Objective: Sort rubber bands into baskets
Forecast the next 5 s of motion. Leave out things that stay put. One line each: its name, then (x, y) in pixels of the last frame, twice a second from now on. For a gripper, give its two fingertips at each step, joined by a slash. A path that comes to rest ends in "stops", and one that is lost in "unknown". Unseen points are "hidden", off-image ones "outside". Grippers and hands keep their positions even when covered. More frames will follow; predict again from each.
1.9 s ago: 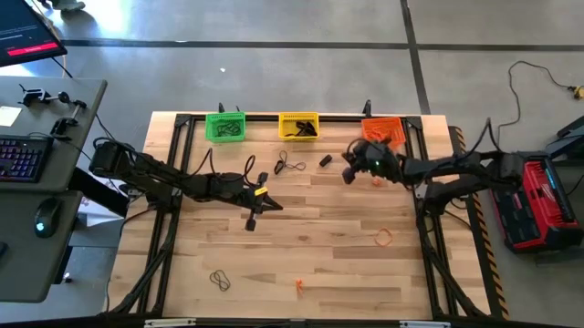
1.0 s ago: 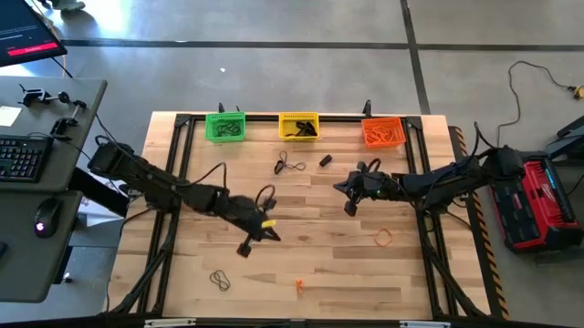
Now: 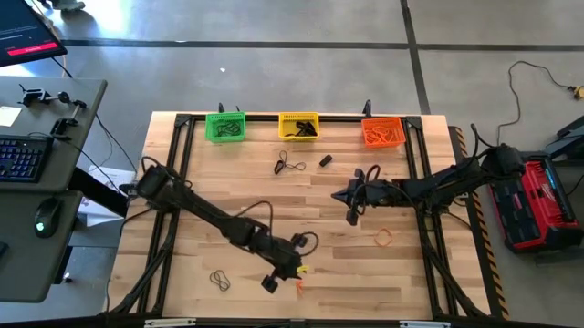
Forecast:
twisted orange rubber band: (298, 287) (298, 287) (298, 286) (298, 285) (298, 283) (299, 273) (301, 242) (304, 197) (308, 187) stops
robot's left gripper: (305, 272)/(302, 278) (301, 273)/(298, 278) (302, 282)/(299, 287) (303, 279)/(299, 284) (301, 277)/(298, 282) (299, 274)/(298, 275) (303, 240)/(303, 240) (304, 190)/(304, 190) (306, 183)/(306, 183) stops
robot's right gripper: (331, 196)/(331, 196) (331, 200)/(331, 200) (331, 200)/(331, 200) (332, 200)/(332, 200) (332, 200)/(332, 200) (332, 201)/(332, 201) (332, 201)/(332, 201) (321, 200)/(321, 197) (308, 193)/(312, 184) (309, 191)/(311, 188) (310, 190)/(310, 189)

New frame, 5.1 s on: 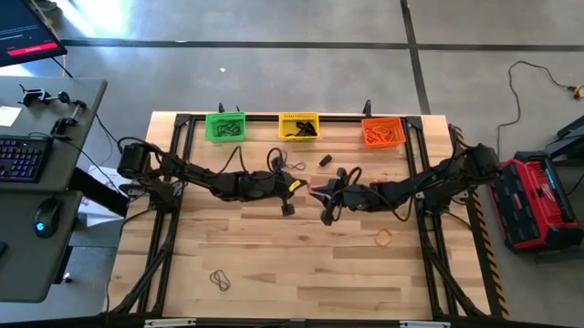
robot's left gripper: (306, 181)/(307, 181) (306, 180)/(306, 181) (307, 183)/(307, 184) (303, 187)/(305, 194) (296, 188)/(298, 197) (291, 197)/(292, 206) (288, 196)/(289, 205) (288, 196)/(289, 206) (285, 185)/(288, 193) (272, 170)/(278, 177) (275, 166)/(281, 173)
robot's right gripper: (310, 193)/(311, 190) (308, 193)/(312, 183) (312, 187)/(312, 187) (313, 188)/(313, 188) (314, 186)/(314, 186) (328, 164)/(328, 164) (363, 135)/(363, 135) (385, 127)/(385, 127) (384, 135)/(389, 134) (371, 140)/(383, 136) (364, 138)/(375, 134)

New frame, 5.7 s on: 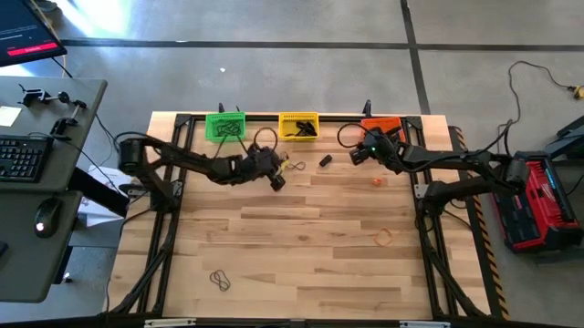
robot's left gripper: (282, 161)/(282, 162) (290, 128)/(290, 128) (294, 127)/(294, 127) (294, 132)/(294, 132) (292, 125)/(294, 131) (295, 127)/(297, 136) (307, 150)/(307, 160) (293, 164)/(292, 174) (287, 162)/(288, 171) (287, 161)/(288, 170) (287, 161)/(287, 162)
robot's right gripper: (359, 143)/(370, 137) (353, 146)/(363, 141) (353, 147)/(359, 143) (354, 146)/(358, 144) (354, 147)/(358, 144) (354, 147)/(358, 145) (352, 150)/(356, 147) (336, 171)/(339, 167) (332, 182)/(334, 178) stops

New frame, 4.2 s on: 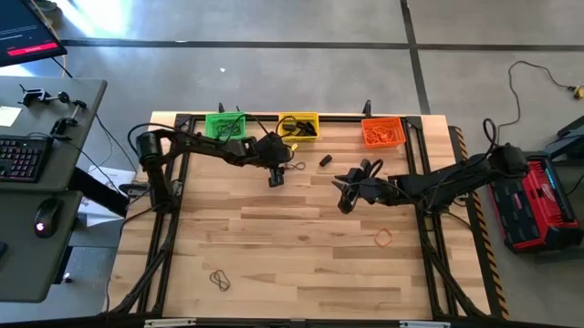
thin black rubber band: (292, 161) (293, 163) hidden hidden hidden hidden hidden hidden hidden (227, 129) (227, 129)
robot's left gripper: (286, 160)/(287, 169) (287, 164)/(288, 170) (284, 153)/(284, 153) (248, 122)/(248, 122) (226, 114)/(226, 114) (224, 124)/(224, 124) (228, 127)/(228, 127) (229, 125)/(233, 130) (233, 117)/(241, 124) (250, 141)/(255, 151) (260, 173)/(261, 185)
robot's right gripper: (332, 182)/(334, 178) (333, 180)/(336, 177) (333, 180)/(336, 177) (333, 180)/(336, 176) (333, 179)/(336, 176) (333, 179)/(336, 176) (333, 179)/(336, 176) (334, 180)/(336, 176) (334, 181)/(336, 177) (342, 201)/(343, 196) (368, 227)/(370, 217)

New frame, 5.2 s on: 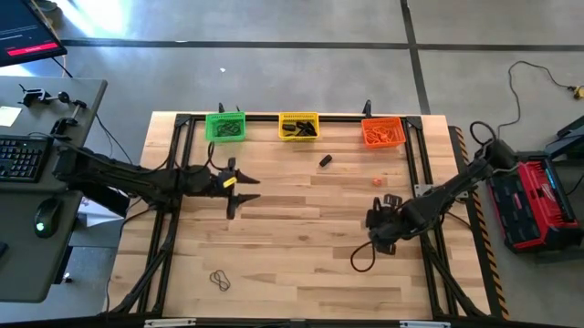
robot's right gripper: (378, 230)/(380, 221) (381, 236)/(383, 227) (377, 231)/(377, 230) (358, 181)/(358, 181) (377, 133)/(377, 133) (382, 129)/(382, 129) (368, 134)/(376, 129) (328, 154)/(335, 147) (325, 160)/(330, 156) (315, 156)/(316, 156) (297, 126)/(297, 126)

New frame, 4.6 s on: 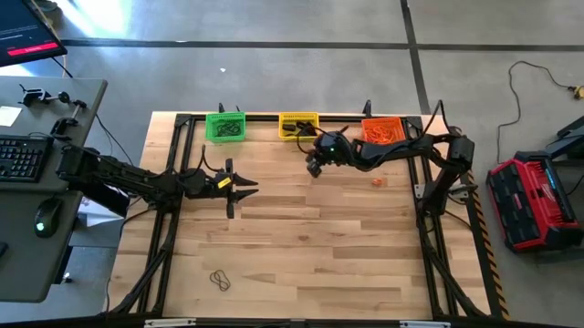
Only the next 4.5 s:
robot's right gripper: (311, 152)/(311, 152) (295, 125)/(295, 125) (301, 117)/(301, 117) (308, 124)/(311, 122) (306, 124)/(307, 123) (325, 144)/(325, 144) (364, 183)/(365, 182) (375, 183)/(381, 179) stops

